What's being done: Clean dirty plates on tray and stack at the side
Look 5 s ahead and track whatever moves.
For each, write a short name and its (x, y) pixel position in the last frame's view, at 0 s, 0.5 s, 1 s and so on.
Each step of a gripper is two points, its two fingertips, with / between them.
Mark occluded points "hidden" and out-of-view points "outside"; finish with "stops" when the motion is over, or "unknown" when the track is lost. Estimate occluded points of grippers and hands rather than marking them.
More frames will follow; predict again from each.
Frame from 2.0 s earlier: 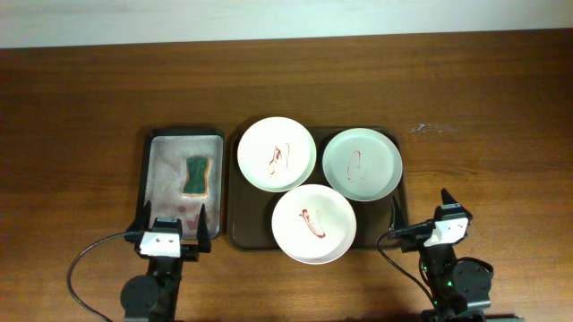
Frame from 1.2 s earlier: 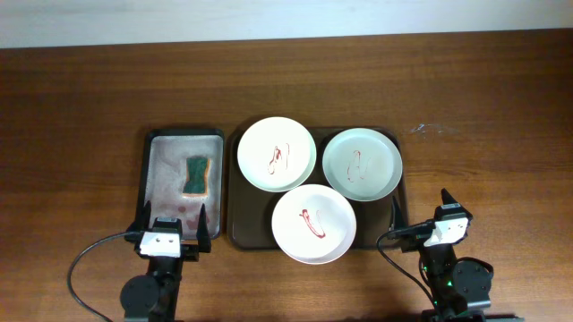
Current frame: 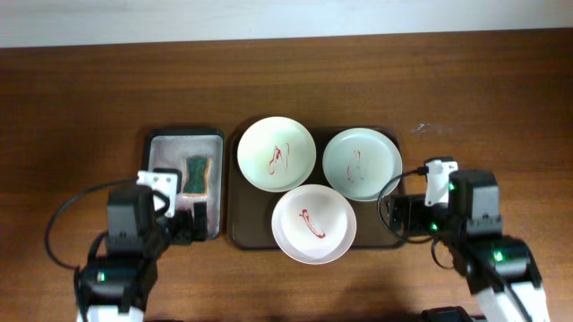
green and orange sponge: (196, 176) (196, 176) (196, 177) (198, 183) (196, 185) (197, 189) (200, 193) stops
robot's left gripper: (157, 204)/(204, 206) (191, 193)/(204, 193) (204, 238)/(204, 238) (196, 202)/(209, 201) (189, 182)/(200, 181) (198, 183)/(198, 183) (202, 202)/(203, 202) (197, 185)/(198, 185) (194, 190)/(203, 189) (196, 195)/(208, 194) (204, 194)/(204, 194)
robot's right gripper: (386, 199)/(430, 196) (370, 201)/(404, 198) (368, 199)/(405, 196) (368, 199)/(405, 196) (366, 200)/(403, 198) (366, 200)/(403, 198) (366, 200)/(403, 198) (347, 222)/(374, 220) (343, 219)/(359, 220) stops

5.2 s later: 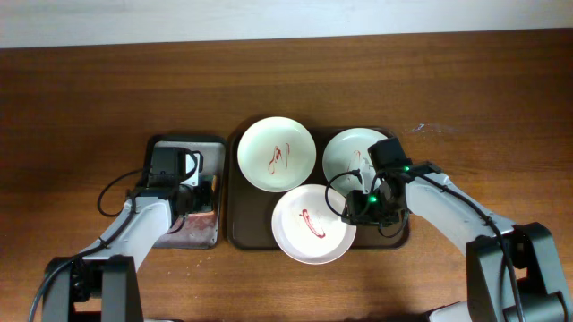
green and orange sponge: (203, 195) (202, 184) (200, 172) (199, 161) (199, 174) (222, 188) (306, 208) (324, 216) (312, 211) (299, 203) (277, 198)
robot's left gripper: (197, 196)/(211, 195) (202, 191)/(202, 191) (190, 166)/(190, 166) (199, 162)/(199, 162) (196, 171)/(196, 171) (222, 182)/(222, 182) (332, 214)/(332, 214) (322, 220)/(322, 220) (333, 219)/(333, 219) (292, 208)/(292, 208) (321, 224)/(321, 224)

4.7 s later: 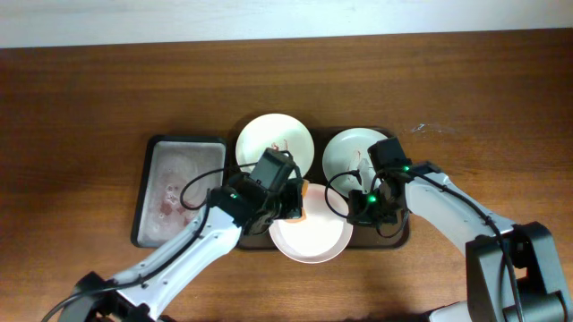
green and orange sponge: (294, 200) (265, 196) (237, 192) (199, 191) (201, 192) (203, 193) stops
pale pink plate: (311, 223) (311, 223) (311, 224) (311, 224) (329, 193) (340, 176) (344, 167) (349, 158) (361, 144) (402, 140) (453, 157)
robot's left gripper: (294, 201)/(294, 201) (319, 230)/(319, 230) (276, 203)/(276, 203) (197, 190)/(197, 190) (186, 181)/(211, 182) (201, 178)/(204, 178) (204, 196)/(204, 196) (190, 178)/(220, 179) stops
robot's right gripper: (349, 221)/(349, 221) (349, 221)/(349, 221) (345, 222)/(354, 223) (349, 222)/(349, 222) (367, 187)/(367, 187) (370, 166)/(371, 166) (380, 154)/(380, 154) (385, 145)/(385, 145) (393, 138)/(393, 138) (438, 135)/(438, 135) (489, 177)/(491, 179)

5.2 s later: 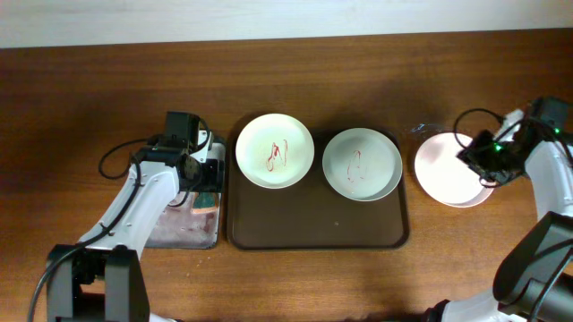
green and orange sponge: (206, 193) (206, 193) (206, 193) (206, 193) (206, 193) (206, 195) (204, 181) (194, 148) (188, 138) (193, 156) (204, 184)
cream plate: (275, 151) (275, 151) (275, 151) (286, 188) stops
robot's left gripper: (191, 179)/(221, 179) (191, 179)/(221, 179) (191, 179)/(221, 180) (191, 179)/(221, 180) (199, 194)/(216, 194) (202, 194)/(213, 194) (202, 177)/(202, 177) (194, 150)/(194, 150) (188, 145)/(188, 145) (188, 153)/(188, 153) (202, 197)/(202, 197)
robot's right gripper: (454, 155)/(464, 164) (318, 129)/(334, 123) (307, 141)/(313, 139) (322, 173)/(322, 173) (325, 186)/(325, 186) stops

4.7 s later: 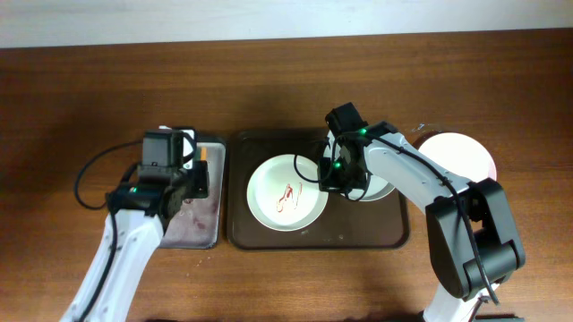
green and orange sponge: (196, 168) (209, 194) (213, 173) (216, 162) (220, 149) (288, 195) (290, 193) (292, 191) (295, 189) (240, 177) (222, 180)
cream plate: (287, 192) (287, 192) (287, 192) (287, 192) (286, 192) (278, 198) (278, 199) (278, 199) (278, 200) (278, 200) (292, 185)
robot's left gripper: (194, 172)/(194, 172) (213, 193)/(213, 193) (218, 175)/(218, 175) (220, 164)/(220, 164) (223, 153)/(223, 153) (291, 198)/(291, 198) (266, 200)/(266, 200) (282, 179)/(282, 179) (292, 192)/(292, 192) (251, 181)/(251, 181) (203, 189)/(203, 189)
robot's right gripper: (325, 189)/(325, 189) (325, 189)/(325, 189) (325, 189)/(325, 189) (325, 189)/(325, 189) (323, 189)/(323, 189) (315, 192)/(315, 192) (315, 194)/(316, 194) (316, 194)/(316, 194) (317, 196)/(317, 196) (317, 196)/(317, 196) (330, 174)/(330, 174)

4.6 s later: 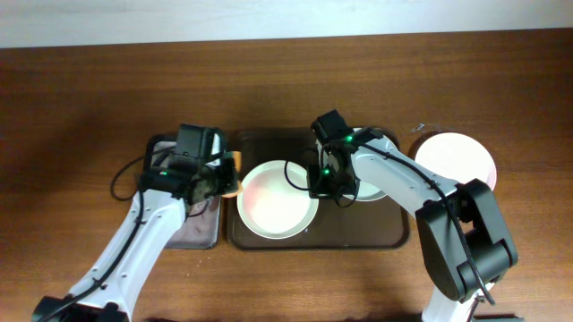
green and orange sponge: (229, 174) (221, 181) (212, 188) (206, 192) stops
cream plate: (278, 199) (295, 181) (313, 163) (324, 151) (323, 149) (337, 146) (413, 145) (434, 141) (376, 141) (353, 135) (424, 133)
robot's left gripper: (231, 177)/(231, 177) (204, 193)/(204, 193) (197, 191)/(213, 193) (194, 183)/(215, 182) (191, 186)/(215, 186) (204, 194)/(204, 194) (193, 186)/(216, 186) stops
robot's right gripper: (316, 195)/(316, 195) (339, 163)/(339, 163) (350, 146)/(350, 146) (357, 139)/(357, 139) (355, 136)/(355, 136) (355, 135)/(355, 135) (433, 130)/(433, 130) (495, 164)/(495, 164) (406, 133)/(406, 133) (371, 120)/(371, 119) (464, 132)/(464, 132)

